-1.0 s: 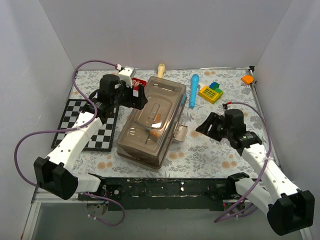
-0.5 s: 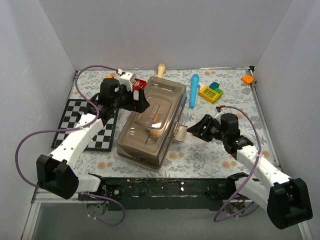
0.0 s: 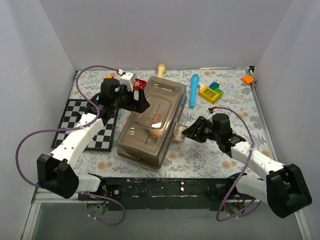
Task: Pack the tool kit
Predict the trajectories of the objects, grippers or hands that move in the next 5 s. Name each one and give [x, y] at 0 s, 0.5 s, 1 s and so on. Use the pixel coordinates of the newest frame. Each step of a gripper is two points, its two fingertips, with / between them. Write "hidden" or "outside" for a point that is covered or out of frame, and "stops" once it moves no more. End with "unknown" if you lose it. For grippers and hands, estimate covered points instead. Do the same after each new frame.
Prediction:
robot's right gripper: [182, 132]/[186, 135] [181, 133]/[184, 134] [182, 131]/[183, 132] [182, 131]/[183, 131] [183, 130]/[184, 130] [182, 129]/[183, 129] [176, 124]/[178, 125] [172, 123]/[175, 125] [185, 122]/[190, 124] [189, 134]/[195, 135] [182, 133]/[187, 134]

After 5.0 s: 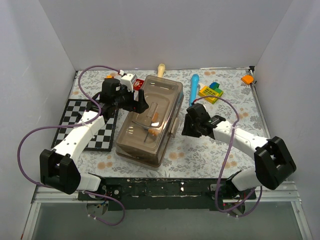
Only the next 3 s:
robot's left gripper: [135, 102]/[149, 106] [135, 102]/[149, 106] [137, 102]/[150, 106] [138, 101]/[152, 106] [139, 101]/[155, 106] [130, 99]/[147, 103] [99, 99]/[117, 96]
robot's right gripper: [182, 133]/[188, 134] [177, 133]/[181, 134] [176, 133]/[180, 135] [174, 132]/[179, 133] [177, 130]/[182, 132] [196, 124]/[201, 126] [222, 115]/[229, 117]

